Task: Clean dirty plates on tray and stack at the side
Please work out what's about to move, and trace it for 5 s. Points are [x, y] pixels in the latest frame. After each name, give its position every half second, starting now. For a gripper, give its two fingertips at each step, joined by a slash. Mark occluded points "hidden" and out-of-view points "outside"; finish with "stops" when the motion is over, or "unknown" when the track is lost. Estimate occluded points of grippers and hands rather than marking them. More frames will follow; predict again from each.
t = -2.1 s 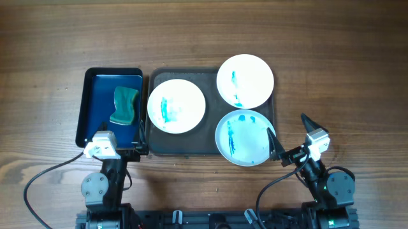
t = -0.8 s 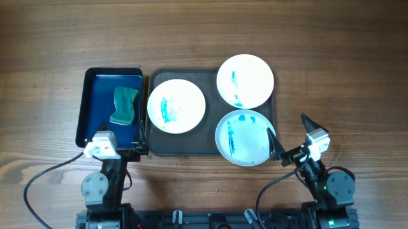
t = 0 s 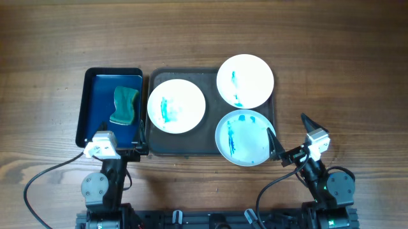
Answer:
green sponge: [124, 106] [124, 106] [124, 106] [124, 106] [124, 106] [124, 106] [124, 107] [123, 104] [134, 100] [163, 108] [172, 105]
robot's left gripper: [105, 122]/[138, 121] [104, 120]/[133, 116] [98, 102]/[129, 89] [107, 102]/[137, 88] [99, 102]/[130, 89] [98, 107]/[125, 97] [111, 105]/[132, 100] [124, 104]/[124, 104] [130, 84]/[131, 84] [161, 105]/[161, 105] [178, 99]/[178, 99]
robot's right gripper: [269, 129]/[301, 115] [260, 132]/[288, 116] [253, 87]/[280, 82] [223, 85]/[245, 86] [198, 107]/[210, 105] [201, 102]/[202, 102] [201, 101]/[201, 101] [199, 99]/[200, 99] [198, 99]/[198, 99] [199, 101]/[199, 101] [203, 97]/[203, 97]

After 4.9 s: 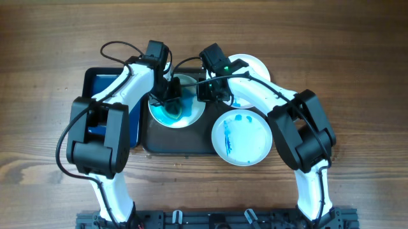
green sponge: [173, 105] [167, 106] [181, 107] [179, 109] [178, 109] [179, 108] [180, 107] [169, 106] [161, 110] [171, 108] [177, 107]
robot's left gripper: [178, 101]/[178, 101] [170, 104]/[170, 104] [182, 104]/[183, 104] [174, 113]/[174, 113] [157, 108]/[157, 108] [184, 99]/[185, 99] [173, 105]/[173, 105] [148, 106]/[148, 106] [171, 100]/[171, 100] [176, 108]/[176, 108] [182, 105]/[182, 105]
robot's right gripper: [202, 98]/[202, 98] [198, 103]/[198, 103] [199, 102]/[199, 102] [196, 105]/[196, 105] [196, 103]/[196, 103] [196, 104]/[196, 104] [195, 105]/[196, 105] [194, 105]/[194, 105] [201, 100]/[201, 100] [198, 103]/[198, 103] [196, 102]/[196, 102]

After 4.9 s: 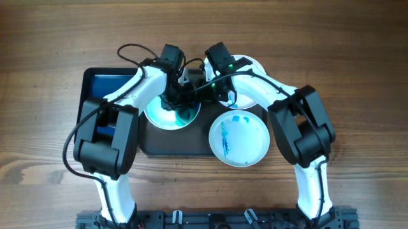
green sponge: [185, 109] [145, 101] [119, 97] [120, 97] [121, 97] [133, 95] [146, 94] [157, 92] stops
white plate with blue smear: [172, 104] [177, 107] [182, 109] [179, 106] [177, 102] [215, 103] [263, 104] [301, 104] stops
pale blue plate with blue smear: [239, 138] [239, 138] [239, 138] [239, 138] [239, 138] [239, 138] [239, 138] [238, 139] [234, 142] [229, 144] [214, 139]
robot's left gripper: [190, 107]/[190, 107] [141, 92]/[141, 92] [113, 92]/[113, 92] [114, 92]/[114, 92] [116, 92]/[116, 92] [147, 88]/[147, 88] [157, 86]/[157, 86] stops
robot's right gripper: [197, 102]/[197, 102] [196, 105]/[196, 105] [215, 100]/[215, 100] [204, 92]/[204, 92] [193, 94]/[193, 94] [299, 75]/[300, 75] [331, 110]/[331, 110] [310, 111]/[320, 119] [263, 148]/[272, 151] [261, 151]/[261, 151] [228, 123]/[228, 123]

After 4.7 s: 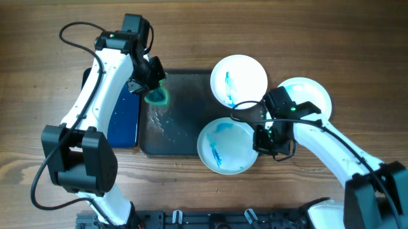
green sponge: [157, 92] [157, 92] [157, 92] [157, 93] [161, 109] [175, 118] [175, 118] [171, 115] [163, 113] [153, 113] [172, 120]
pale blue plate with blue smear: [228, 146] [206, 135] [183, 124] [174, 120] [177, 115] stops
robot's left gripper: [157, 86]/[157, 86] [156, 86]/[156, 86] [156, 86]/[156, 86] [156, 87]/[156, 87] [160, 107]/[160, 107] [182, 117]/[182, 117] [169, 115]/[169, 115] [171, 102]/[171, 102] [182, 117]/[182, 117] [152, 109]/[152, 109] [174, 119]/[174, 119]
robot's right gripper: [257, 150]/[257, 150] [216, 121]/[216, 121] [198, 110]/[208, 108] [200, 113]/[201, 113] [205, 116]/[206, 116] [207, 114]/[207, 114] [205, 114]/[205, 114] stops

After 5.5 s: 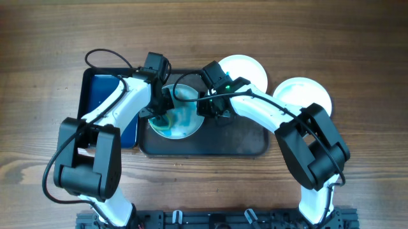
green sponge: [162, 116] [152, 105] [143, 94] [121, 91] [122, 91] [124, 91] [129, 91] stops
pale blue plate with blue smear: [177, 111] [177, 110] [177, 109] [181, 107] [183, 80] [191, 94] [212, 86] [307, 83] [302, 103] stops
robot's left gripper: [160, 112]/[160, 112] [168, 111]/[168, 111] [142, 89]/[142, 89] [117, 83]/[117, 83] [117, 84]/[118, 84] [118, 84]/[118, 84] [125, 84]/[125, 84] stops
robot's right gripper: [203, 111]/[203, 112] [204, 111]/[204, 111] [203, 111]/[204, 111] [207, 98]/[207, 97] [200, 78]/[200, 77] [203, 86]/[203, 86] [245, 78]/[245, 78] [340, 93]/[340, 94] [327, 110]/[341, 116] [263, 69]/[280, 70] [261, 79]/[269, 79]

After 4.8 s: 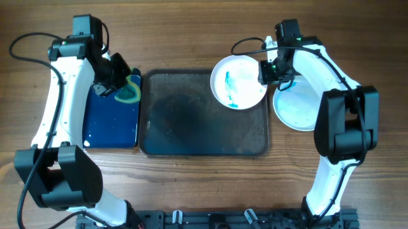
green sponge: [129, 90] [129, 90] [135, 91] [149, 92] [164, 100] [181, 113] [188, 112] [192, 108] [188, 107] [196, 105] [188, 109]
white plate with blue streak: [239, 82] [236, 82] [226, 89] [208, 102] [198, 109] [198, 109] [195, 106] [196, 103] [196, 102] [195, 101] [193, 106]
robot's left gripper: [125, 83]/[125, 83] [125, 83]/[125, 83] [131, 83]/[131, 83] [148, 83]/[148, 83] [162, 86]/[162, 86] [187, 112]/[187, 112] [196, 108]/[196, 108] [195, 108]/[195, 108] [180, 100]/[180, 100] [208, 106]/[208, 106] [173, 104]/[173, 104]
robot's right gripper: [260, 80]/[270, 79] [263, 79]/[263, 79] [233, 95]/[233, 95] [221, 104]/[228, 105] [224, 113]/[224, 113] [223, 113]/[224, 113] [224, 111]/[225, 111] [220, 112]/[221, 112] [222, 111]/[222, 111] [222, 111]/[222, 111] [218, 112]/[218, 112]

